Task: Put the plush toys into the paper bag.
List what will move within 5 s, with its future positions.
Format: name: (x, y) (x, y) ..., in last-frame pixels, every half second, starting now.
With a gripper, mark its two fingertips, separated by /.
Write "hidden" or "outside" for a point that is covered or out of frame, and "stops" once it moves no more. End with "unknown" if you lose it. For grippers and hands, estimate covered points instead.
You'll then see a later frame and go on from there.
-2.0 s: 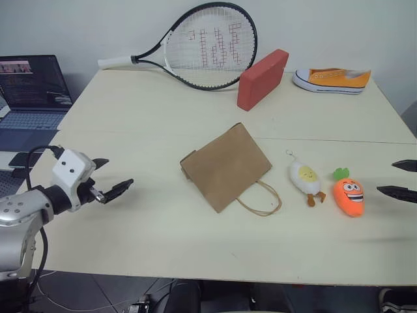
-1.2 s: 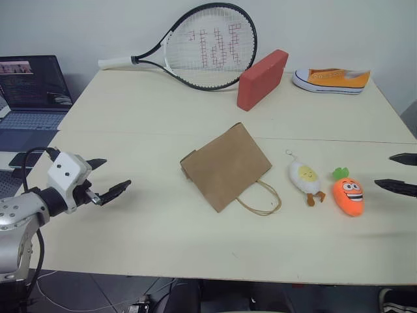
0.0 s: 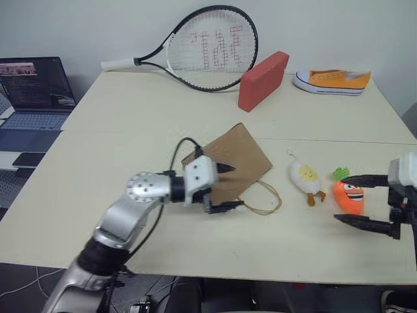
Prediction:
brown paper bag: (226, 167) (229, 167) (231, 165) (228, 160) (226, 159) (226, 160) (223, 157) (218, 152) (214, 143) (212, 149) (212, 150)
left gripper: (236, 169)/(244, 203) (259, 184)/(264, 210) (275, 196)/(277, 209) (274, 186)/(275, 188) (267, 163)/(268, 166) (267, 162)/(268, 164) (257, 139)/(258, 142) (240, 101)/(241, 104) (231, 63)/(232, 67) (232, 93)/(233, 96) (240, 119)/(241, 122)
right gripper: (341, 180)/(334, 216) (334, 192)/(326, 228) (326, 198)/(317, 233) (310, 190)/(298, 224) (265, 184)/(262, 193) (240, 174)/(238, 177) (230, 173)/(228, 175) (230, 171)/(228, 173) (231, 170)/(229, 172) (233, 168)/(231, 170) (240, 162)/(238, 164)

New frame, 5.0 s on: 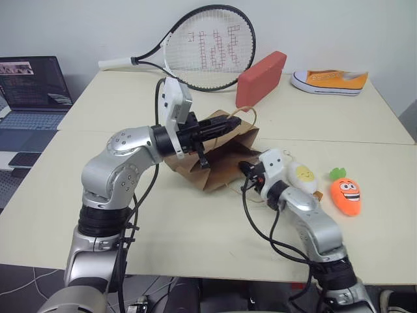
white egg plush toy: (303, 179) (303, 179) (303, 179) (303, 179) (302, 172) (272, 180) (249, 170) (242, 171) (231, 164) hidden (222, 160)
left gripper: (240, 119)/(241, 122) (251, 140)/(252, 143) (249, 149)/(250, 152) (248, 148)/(248, 151) (245, 149)/(246, 151) (244, 144)/(245, 146) (245, 143)/(246, 146) (247, 145)/(248, 148) (250, 150)/(251, 153) (249, 152)/(250, 155) (248, 142)/(249, 144)
right gripper: (240, 162)/(238, 164) (278, 158)/(276, 160) (313, 177)/(300, 198) (307, 179)/(298, 195) (309, 173)/(304, 179) (285, 181)/(281, 187) (262, 169)/(256, 175) (252, 170)/(247, 174) (237, 162)/(233, 166) (233, 156)/(227, 164) (259, 155)/(238, 170)

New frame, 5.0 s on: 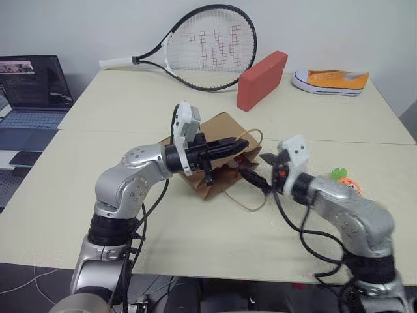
orange carrot plush toy: (345, 193) (345, 193) (345, 193) (339, 187) (312, 173) (258, 179) (237, 164) (231, 156) (227, 155) stops
left gripper: (248, 142)/(249, 144) (251, 142)/(252, 144) (254, 144)/(255, 147) (252, 143)/(252, 146) (242, 135)/(243, 137) (244, 133)/(244, 136) (246, 139)/(247, 142) (248, 144)/(250, 147) (249, 145)/(249, 147) (247, 142)/(248, 144) (245, 141)/(246, 143)
right gripper: (259, 155)/(238, 170) (341, 166)/(316, 186) (362, 197)/(341, 224) (346, 195)/(343, 201) (327, 176)/(323, 182) (274, 179)/(270, 186) (250, 164)/(245, 169) (242, 154)/(237, 160) (243, 153)/(232, 166) (265, 153)/(246, 174) (263, 174)/(250, 188)

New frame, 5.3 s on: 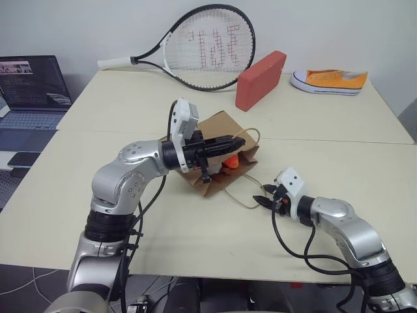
brown paper bag: (211, 153) (209, 146) (225, 156) (240, 151) (248, 159) (248, 159) (248, 159) (249, 159) (250, 159) (251, 160) (254, 161)
white egg plush toy: (214, 164) (209, 157) hidden (236, 157) (238, 164) (238, 164) (238, 164) (238, 164) (238, 164) (241, 164) hidden
orange carrot plush toy: (226, 155) (223, 145) (243, 151) (255, 146) (256, 156) (257, 156) (257, 156) (257, 156) (257, 156) (258, 156) hidden
left gripper: (244, 140)/(245, 143) (233, 125)/(234, 127) (222, 93)/(223, 96) (237, 98)/(237, 100) (241, 105)/(246, 111) (207, 108)/(219, 129) (205, 129)/(220, 149) (203, 146)/(220, 166) (206, 151)/(220, 173) (216, 155)/(232, 179) (222, 153)/(233, 169)
right gripper: (262, 186)/(253, 196) (260, 171)/(259, 173) (286, 130)/(285, 133) (296, 118)/(295, 121) (299, 121)/(297, 124) (315, 114)/(300, 124) (307, 141)/(299, 164) (300, 163)/(297, 197) (300, 162)/(296, 195) (299, 163)/(296, 196) (305, 163)/(299, 197)

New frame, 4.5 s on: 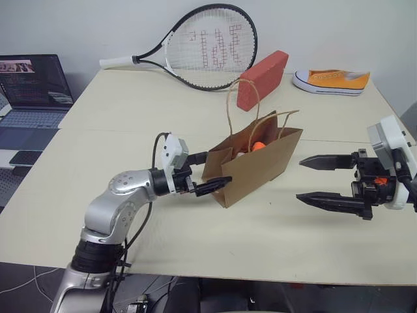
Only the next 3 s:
brown paper bag: (251, 160) (254, 161) (257, 163) (261, 171) (270, 177) stops
left gripper: (216, 155)/(232, 179) (222, 153)/(233, 169) (228, 151)/(234, 160) (234, 151)/(236, 153) (235, 160)/(237, 162) (220, 149)/(222, 173) (160, 153)/(171, 176)
right gripper: (299, 163)/(296, 196) (305, 163)/(299, 197) (310, 163)/(302, 199) (320, 169)/(310, 209) (328, 175)/(317, 215) (326, 171)/(314, 209) (349, 157)/(339, 192)

